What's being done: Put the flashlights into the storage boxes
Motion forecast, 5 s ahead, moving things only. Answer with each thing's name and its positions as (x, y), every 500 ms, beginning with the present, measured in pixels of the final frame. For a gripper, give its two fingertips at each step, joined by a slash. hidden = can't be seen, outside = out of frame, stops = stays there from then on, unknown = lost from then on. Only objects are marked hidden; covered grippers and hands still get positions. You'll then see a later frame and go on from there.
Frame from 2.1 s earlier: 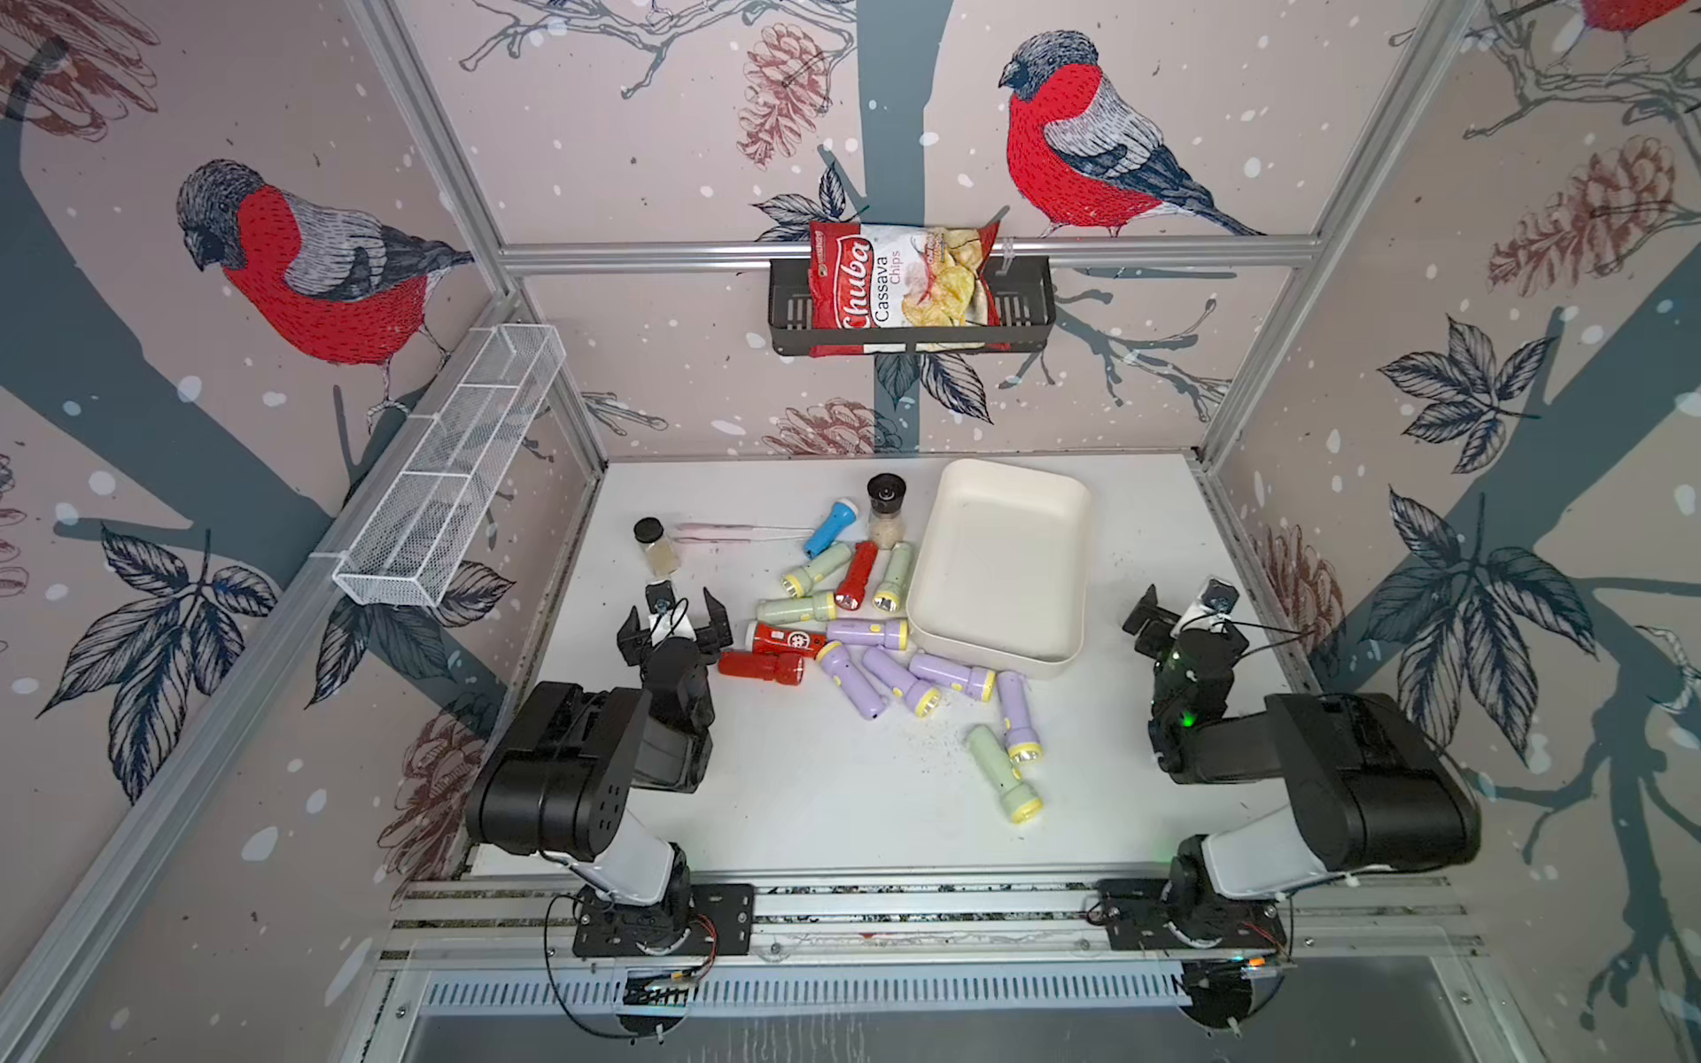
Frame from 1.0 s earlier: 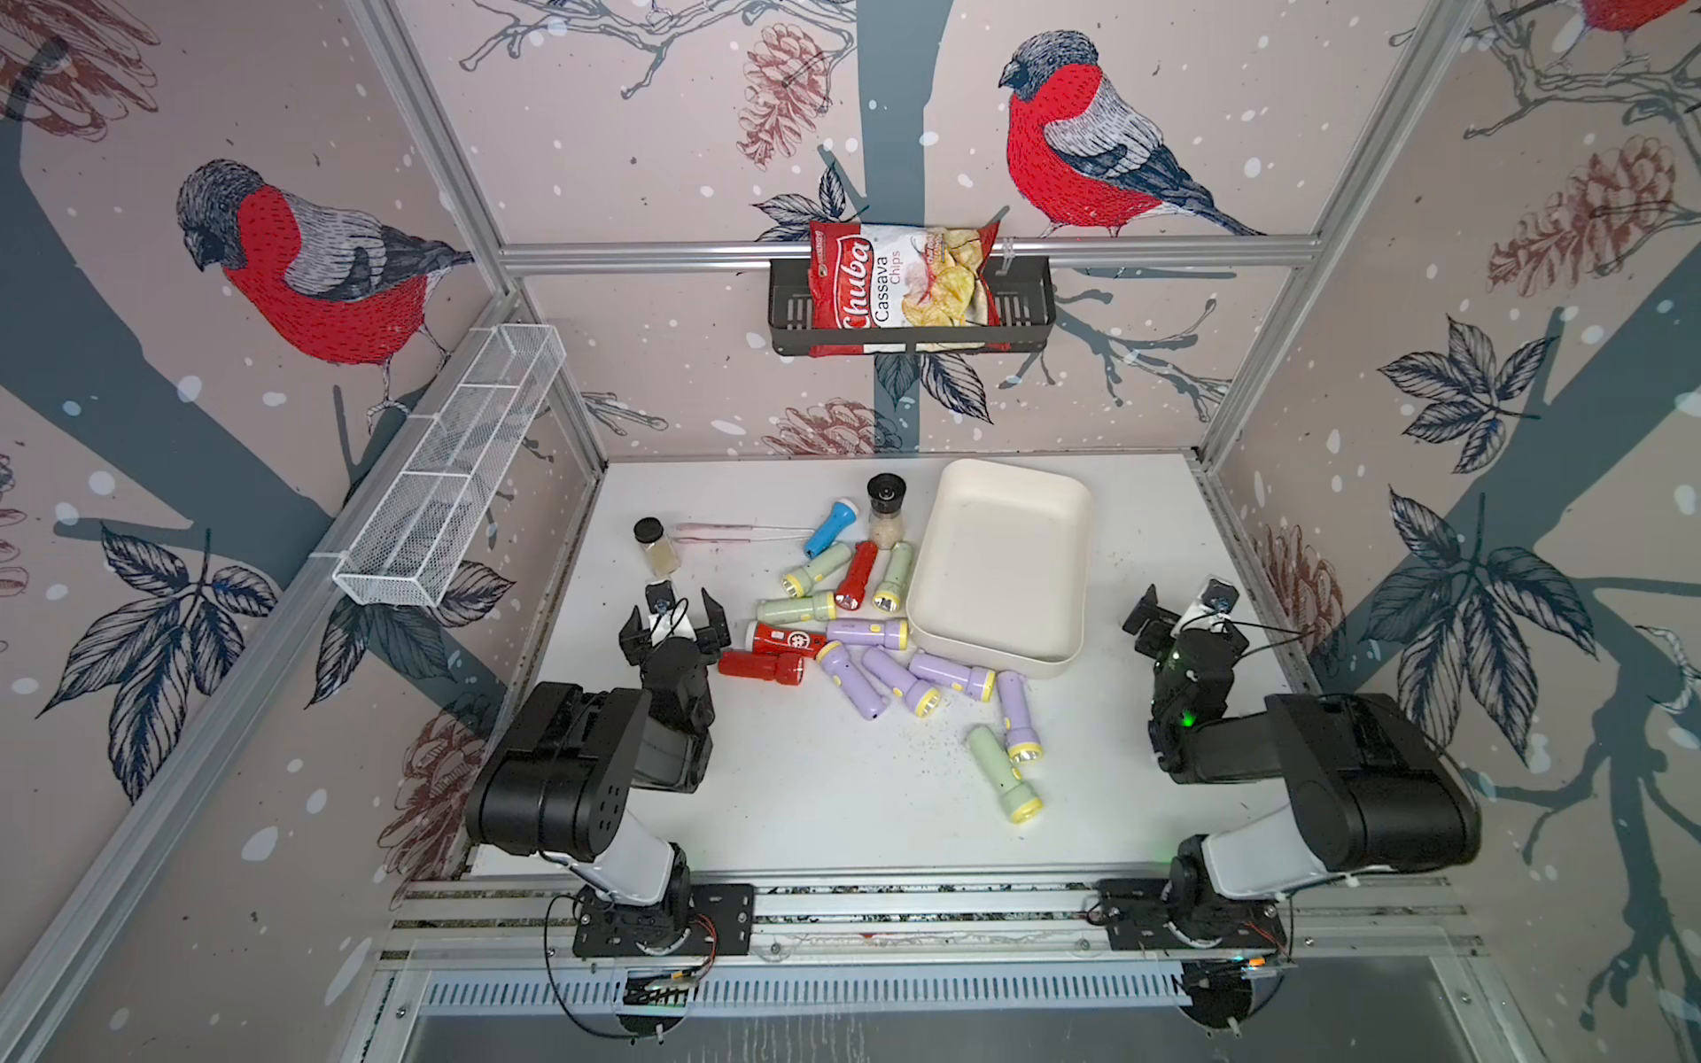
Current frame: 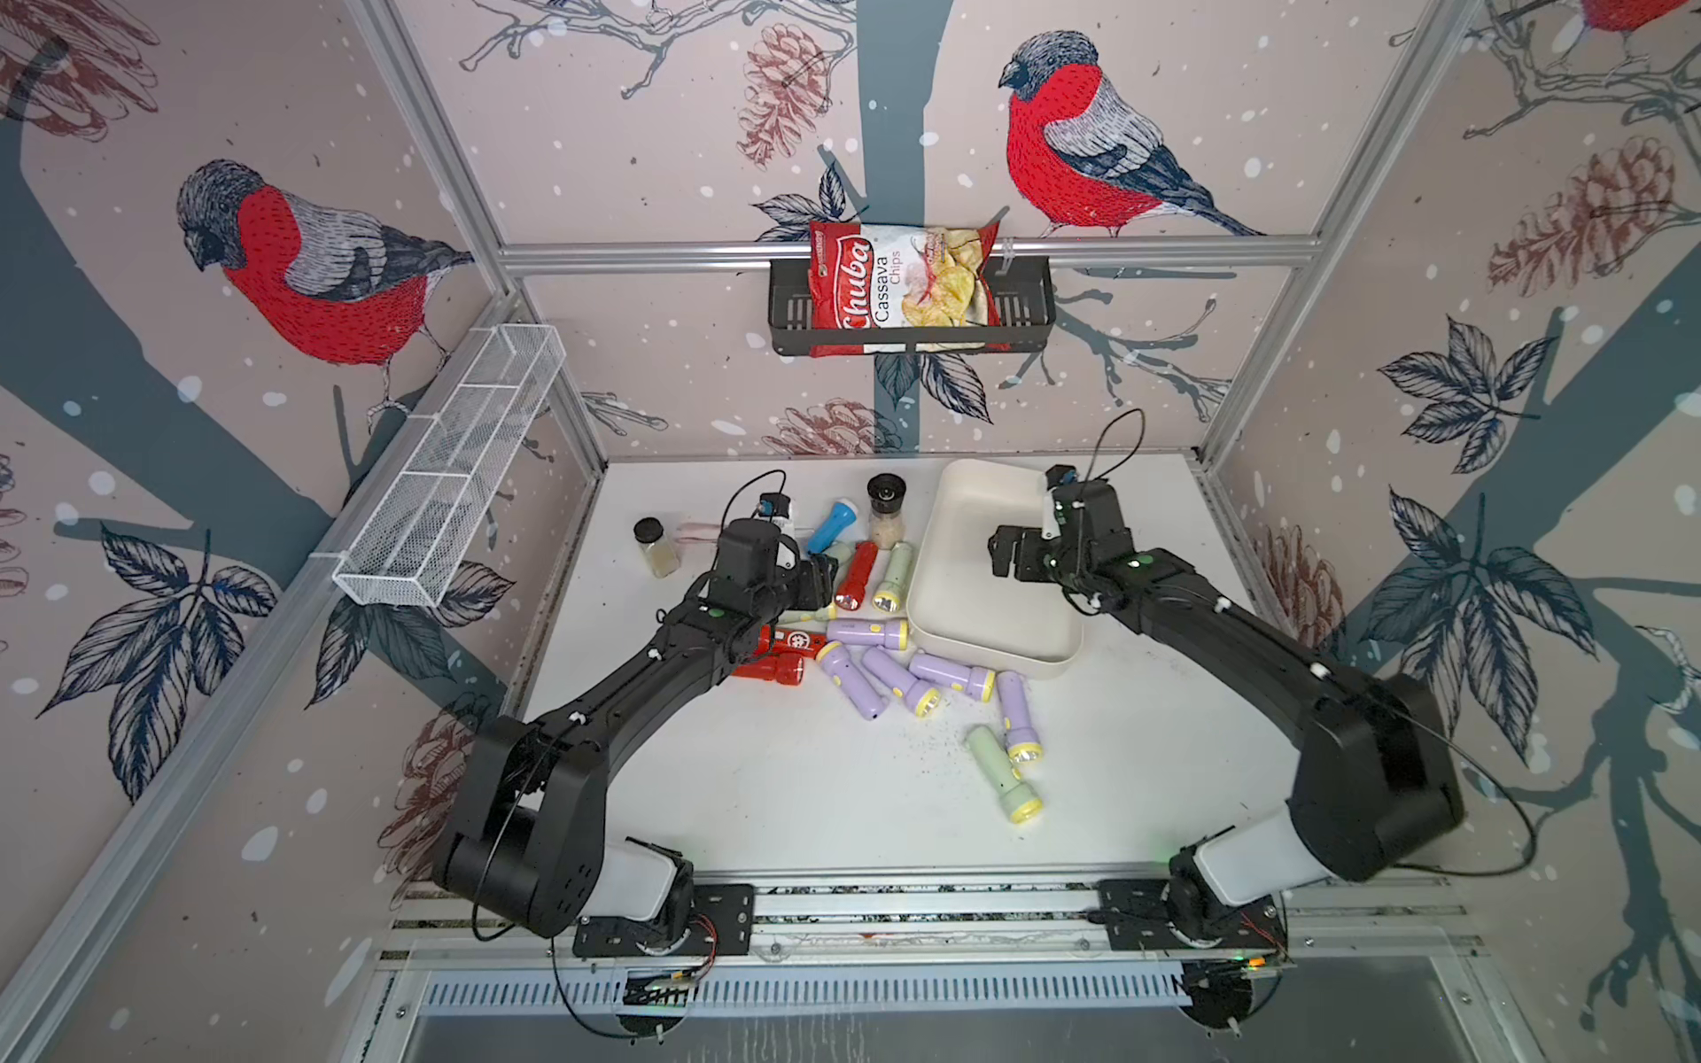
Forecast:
cream storage box: (999, 563) (1009, 566) (1058, 580) (1087, 590) stops
green flashlight: (1002, 773) (1002, 773) (992, 778) (992, 780) (997, 779) (997, 779) (997, 779) (997, 779) (991, 783) (979, 762) (967, 694)
robot's left gripper: (796, 561)/(834, 561) (798, 586)/(836, 583) (797, 592)/(834, 590) (795, 594)/(833, 591) (794, 596)/(832, 592) (795, 597)/(832, 594) (801, 602)/(836, 599) (795, 614)/(830, 611) (791, 617)/(826, 613) (790, 619)/(825, 616) (802, 632)/(835, 629)
robot's right gripper: (993, 541)/(1053, 545) (985, 606)/(1038, 616) (1063, 630)/(1119, 650) (1041, 607)/(1096, 616) (989, 645)/(1043, 649) (982, 666)/(1035, 672) (962, 725)/(1018, 721) (955, 763)/(1002, 754) (958, 770)/(988, 760) (950, 756)/(972, 747) (931, 713)/(946, 690)

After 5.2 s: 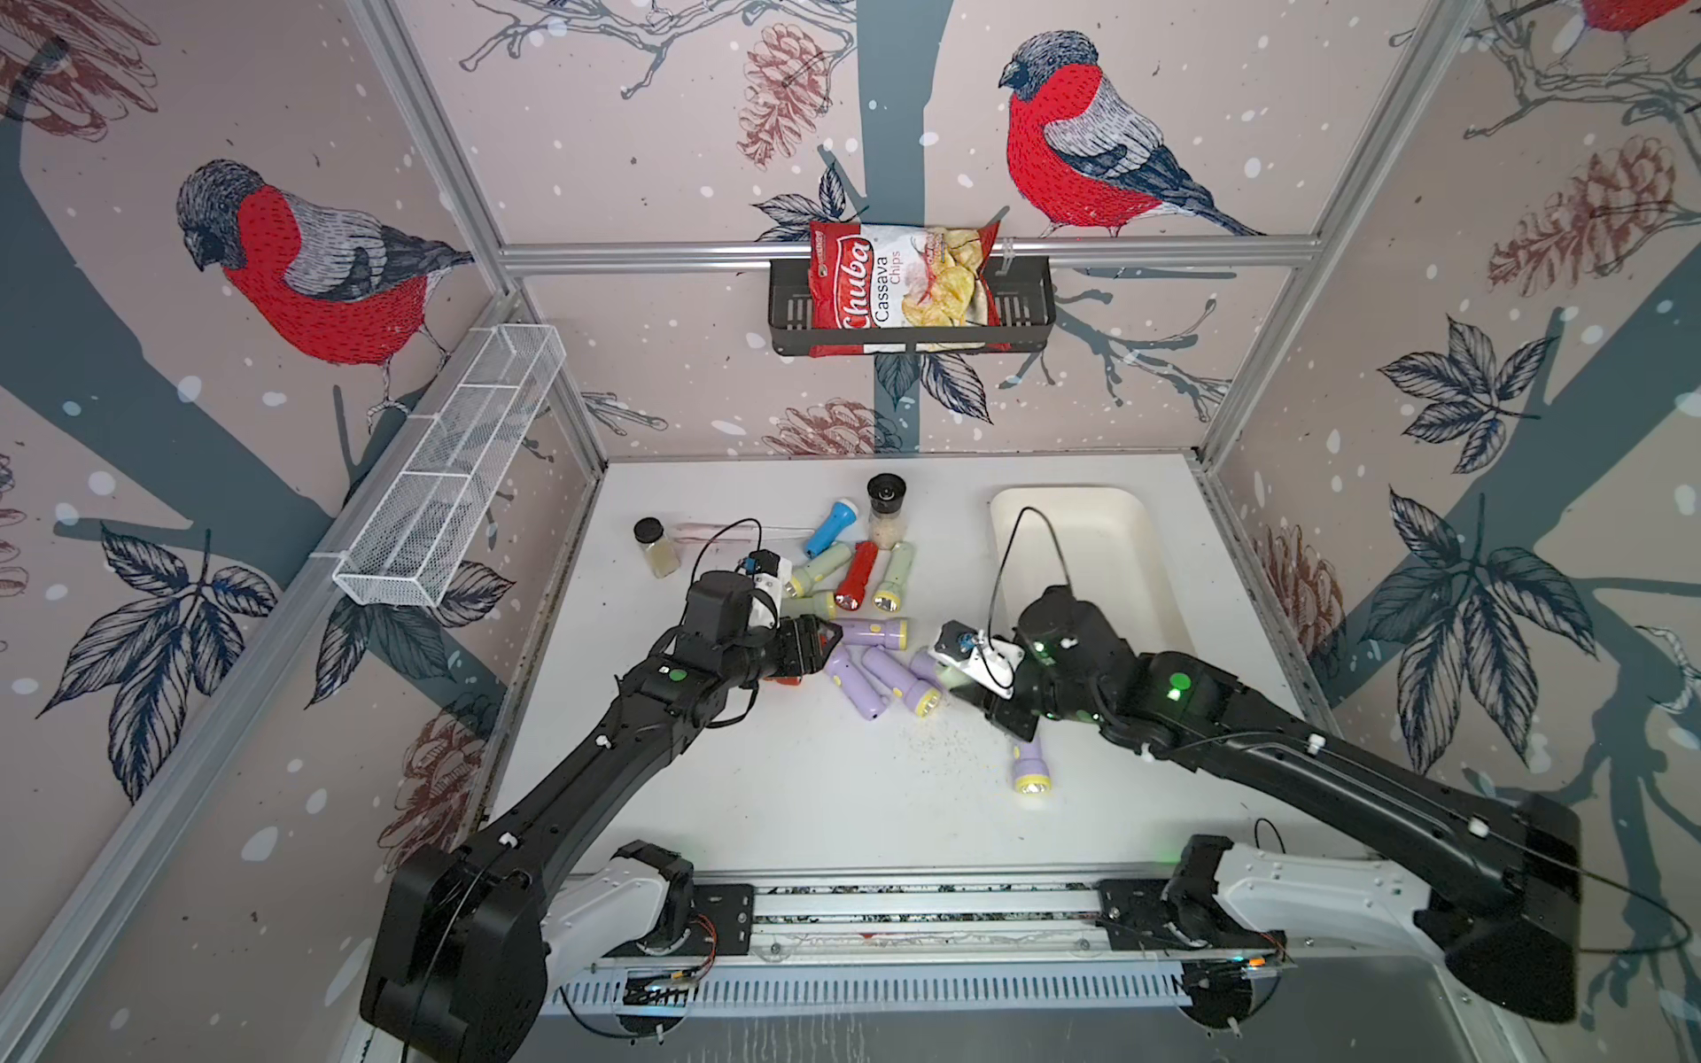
green flashlight: (962, 667) (1066, 553) (1039, 550) (1023, 553) (1007, 555) stops
robot's left gripper: (807, 633)/(840, 631) (813, 632)/(845, 629) (817, 624)/(850, 620) (819, 619)/(851, 615) (819, 618)/(851, 614) (816, 620)/(847, 617) (842, 660)/(875, 663) (857, 698)/(891, 703) (856, 694)/(892, 698) stops
robot's right gripper: (953, 692)/(963, 664) (1039, 544)/(1059, 529) (1024, 527)/(1042, 529) (1004, 543)/(1021, 547) (991, 532)/(1021, 541) (1002, 505)/(1037, 510) (1011, 613)/(1049, 616) (1006, 719)/(1046, 725) (998, 744)/(1042, 749) stops

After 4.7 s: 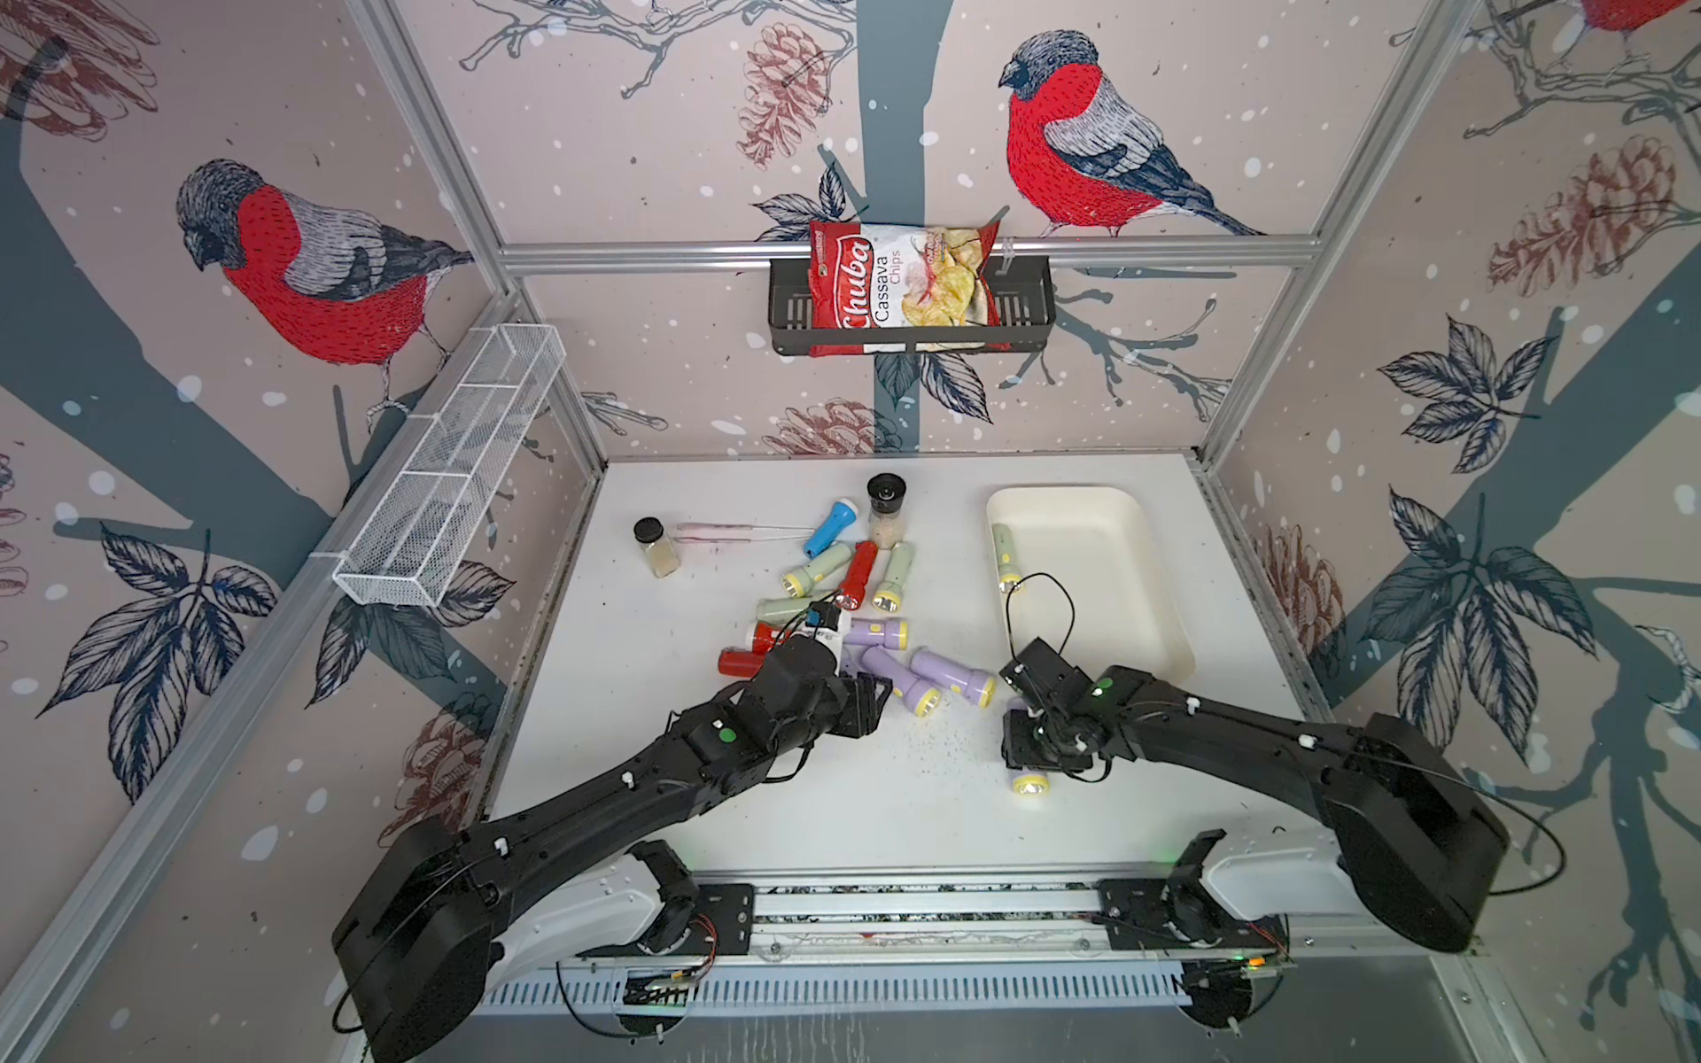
purple flashlight: (1026, 744) (1026, 747) (1023, 747) (1019, 720) (1029, 678) (1045, 619) (1044, 572) (1040, 552) stops
robot's left gripper: (853, 680)/(890, 684) (851, 682)/(887, 686) (851, 681)/(887, 686) (855, 676)/(892, 681) (864, 658)/(902, 663) (867, 640)/(904, 643) (855, 608)/(891, 607) (862, 596)/(896, 594) stops
robot's right gripper: (1003, 754)/(1038, 756) (1007, 756)/(1032, 757) (1006, 752)/(1031, 753) (1000, 733)/(1023, 735) (1012, 681)/(1033, 685) (1033, 620)/(1053, 626) (1030, 570)/(1049, 576) (1026, 555)/(1044, 560) (1018, 551)/(1036, 557) (1013, 551)/(1039, 559) (1020, 521)/(1052, 525)

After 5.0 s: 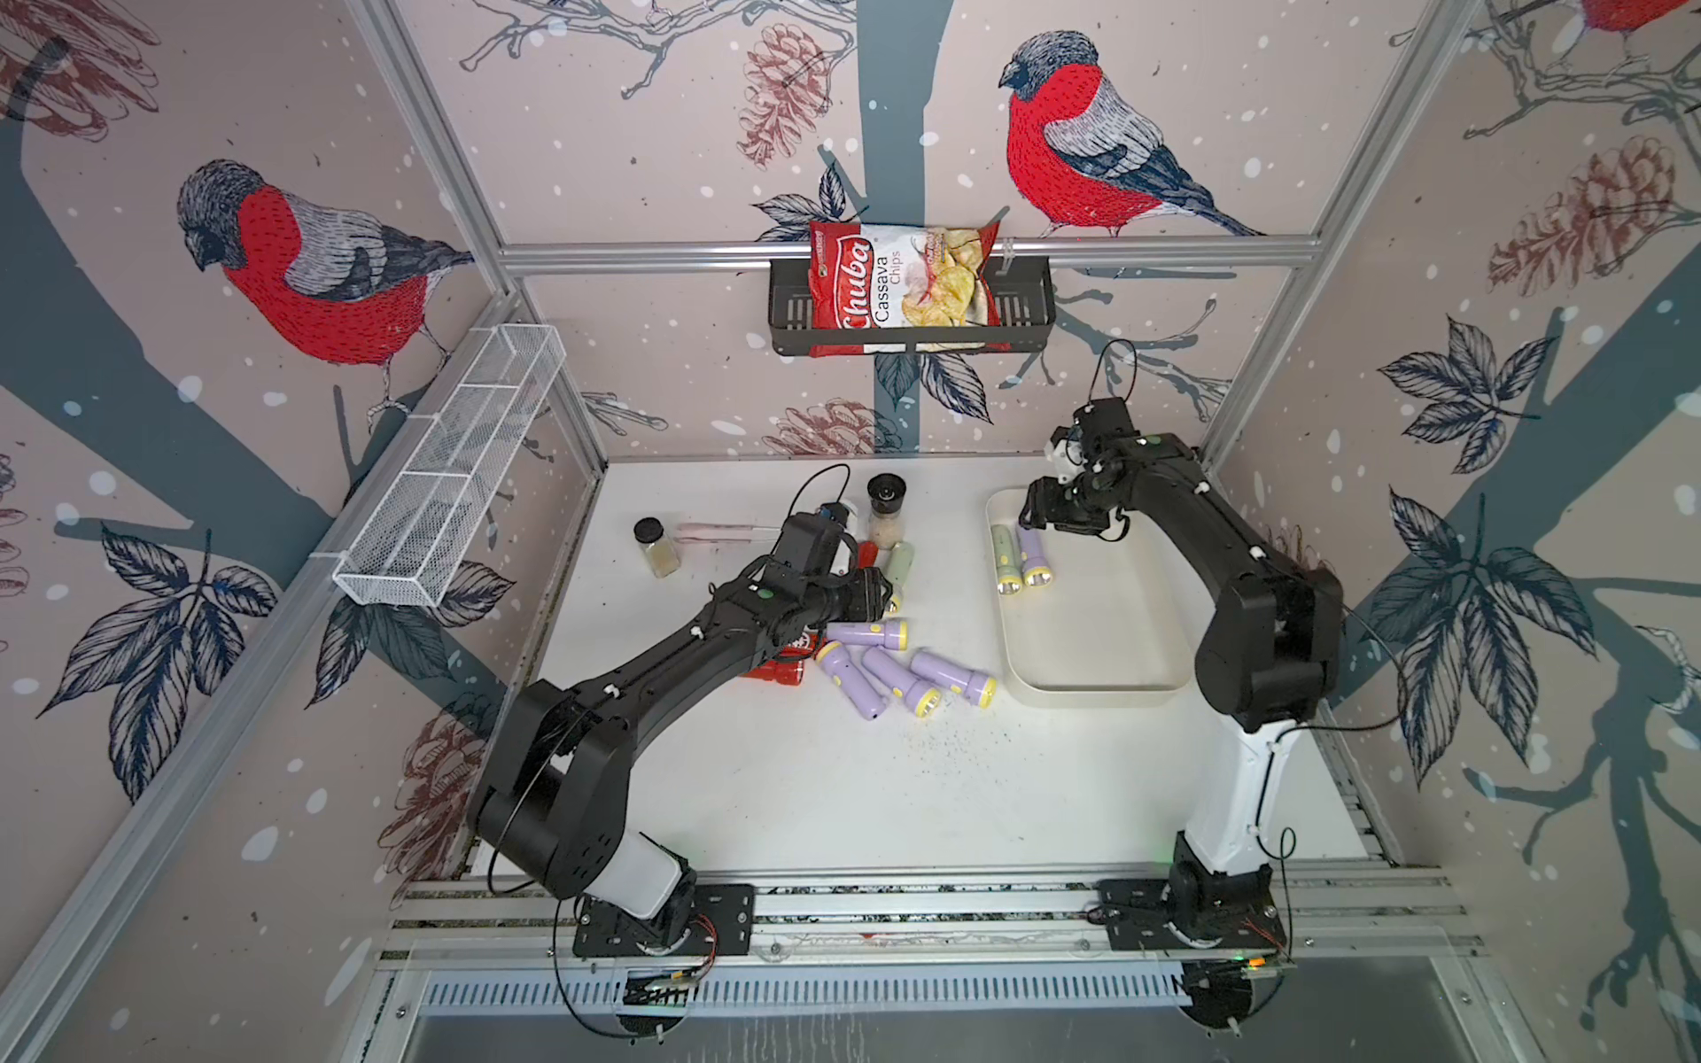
purple flashlight: (954, 678) (954, 678) (954, 678) (954, 678) (955, 678) (957, 680) (964, 666) (981, 625) (1034, 594) (1086, 565) (1075, 547)
robot's left gripper: (855, 590)/(890, 589) (823, 625)/(860, 624) (790, 637)/(828, 632) (785, 643)/(823, 637) (784, 643)/(822, 637) (786, 644)/(824, 638) (793, 643)/(831, 637) (802, 628)/(839, 623) (833, 601)/(869, 599) (877, 567)/(911, 568) (895, 557)/(929, 559)
robot's right gripper: (1020, 521)/(1052, 525) (969, 588)/(1005, 578) (936, 657)/(968, 633) (933, 672)/(960, 646) (934, 688)/(958, 664) (937, 685)/(954, 669) (935, 677)/(953, 664) (957, 620)/(977, 618) (1012, 580)/(1030, 585) (1075, 556)/(1094, 565) (1061, 533)/(1080, 539)

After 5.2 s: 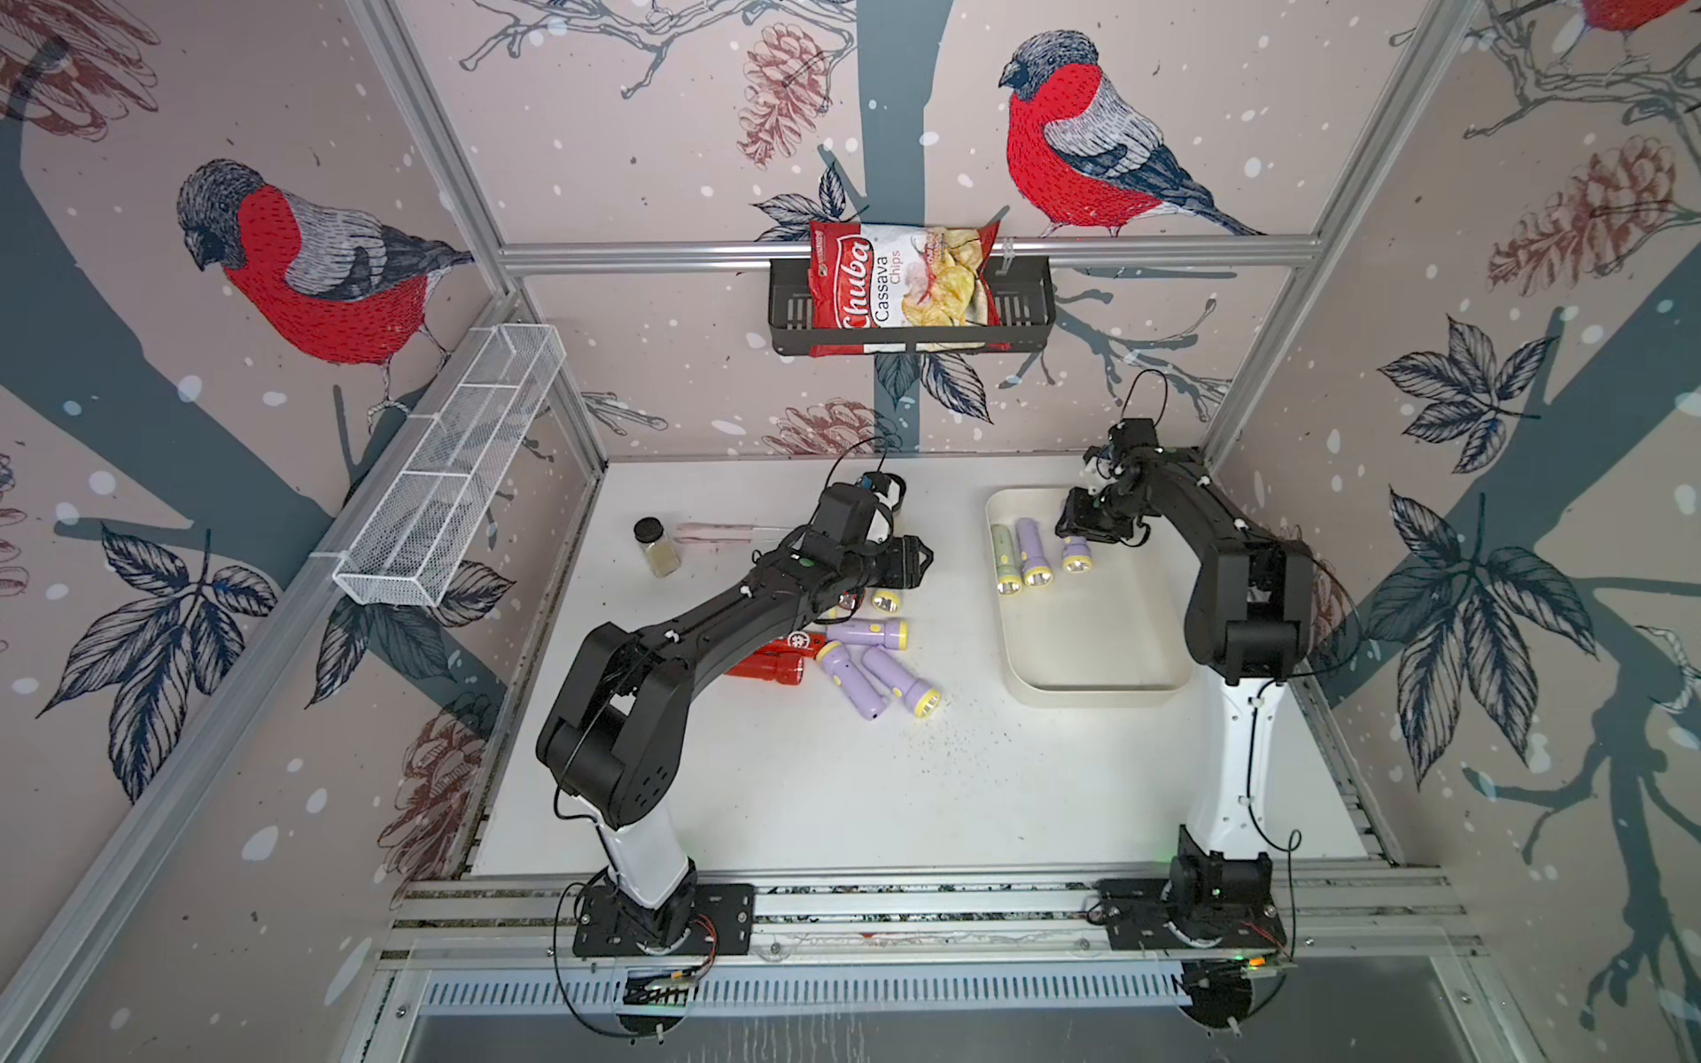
purple flashlight: (901, 680) (901, 680) (901, 680) (901, 680) (901, 680) (901, 680) (902, 680) (910, 679) (943, 656) (1015, 609) (1094, 571)
robot's left gripper: (898, 555)/(931, 556) (900, 556)/(933, 557) (900, 556)/(933, 557) (878, 583)/(912, 585) (844, 634)/(879, 633) (813, 654)/(846, 646) (790, 656)/(823, 647) (788, 659)/(822, 651) (817, 645)/(852, 642) (869, 617)/(904, 620) (909, 582)/(942, 586)
robot's right gripper: (1055, 531)/(1074, 535) (1041, 535)/(1060, 538) (1043, 524)/(1072, 528) (1005, 546)/(1038, 544) (941, 627)/(975, 618) (888, 673)/(921, 659) (870, 682)/(899, 665) (881, 682)/(900, 671) (915, 653)/(936, 646) (1002, 594)/(1023, 595) (1079, 559)/(1101, 564)

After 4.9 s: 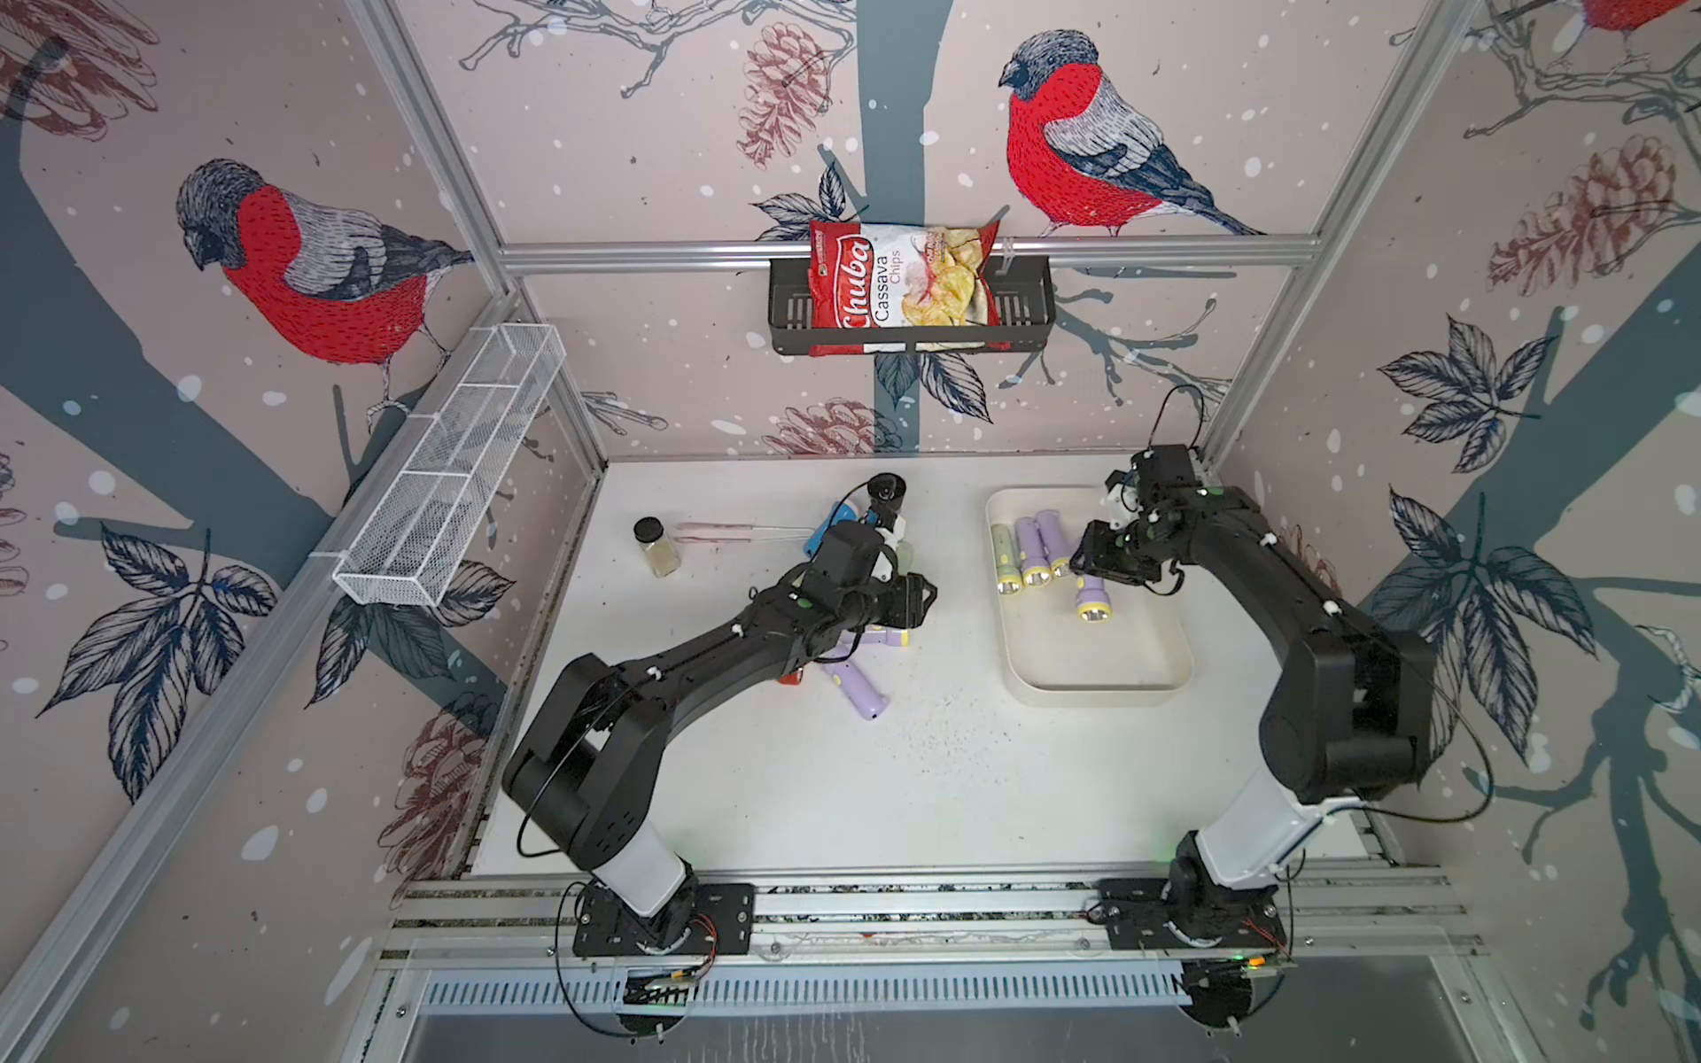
cream storage box: (1087, 590) (1087, 590) (1087, 590) (1087, 590) (1087, 590) (1089, 590) (1087, 596) (1074, 613) (1066, 626) stops
purple flashlight: (1090, 579) (1099, 552) (1092, 542) (1089, 535) (1088, 542) (1091, 550) (1090, 556) (1084, 571) (1077, 584) stops
robot's left gripper: (901, 589)/(935, 594) (930, 566)/(963, 571) (936, 567)/(969, 571) (931, 574)/(963, 578) (925, 575)/(958, 580) (908, 584)/(942, 588) (881, 613)/(915, 617) (870, 618)/(905, 621) (866, 624)/(902, 627) (850, 621)/(885, 621) (848, 621)/(882, 619)
robot's right gripper: (1070, 567)/(1091, 572) (1085, 544)/(1107, 548) (1078, 529)/(1099, 533) (1074, 522)/(1094, 524) (1067, 513)/(1097, 516) (1038, 524)/(1074, 525) (981, 645)/(1018, 646) (955, 693)/(992, 690) (948, 712)/(987, 711) (954, 656)/(994, 661) (937, 666)/(970, 665)

